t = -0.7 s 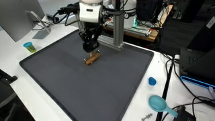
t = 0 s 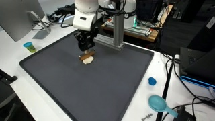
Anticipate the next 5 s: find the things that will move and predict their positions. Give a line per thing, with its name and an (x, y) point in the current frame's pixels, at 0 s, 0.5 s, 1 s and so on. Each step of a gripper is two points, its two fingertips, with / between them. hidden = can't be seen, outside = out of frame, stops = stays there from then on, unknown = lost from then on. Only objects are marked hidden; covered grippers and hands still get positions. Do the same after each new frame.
wooden dough roller: (87, 53) (84, 51) (84, 49) (86, 54) (89, 58) (96, 59) (105, 44) (110, 37) (110, 25) (107, 8) (105, 13)
gripper: (84, 45)/(90, 43) (81, 45)/(88, 42) (80, 40)/(87, 38) (83, 47)/(90, 45) (87, 51)/(93, 48) (91, 53)/(98, 49) (100, 28)/(108, 26) (105, 22)/(113, 21) (104, 8)/(114, 7) outside outside

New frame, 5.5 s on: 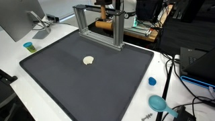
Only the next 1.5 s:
wooden dough roller: (104, 16) (104, 15) (106, 18) (106, 19)

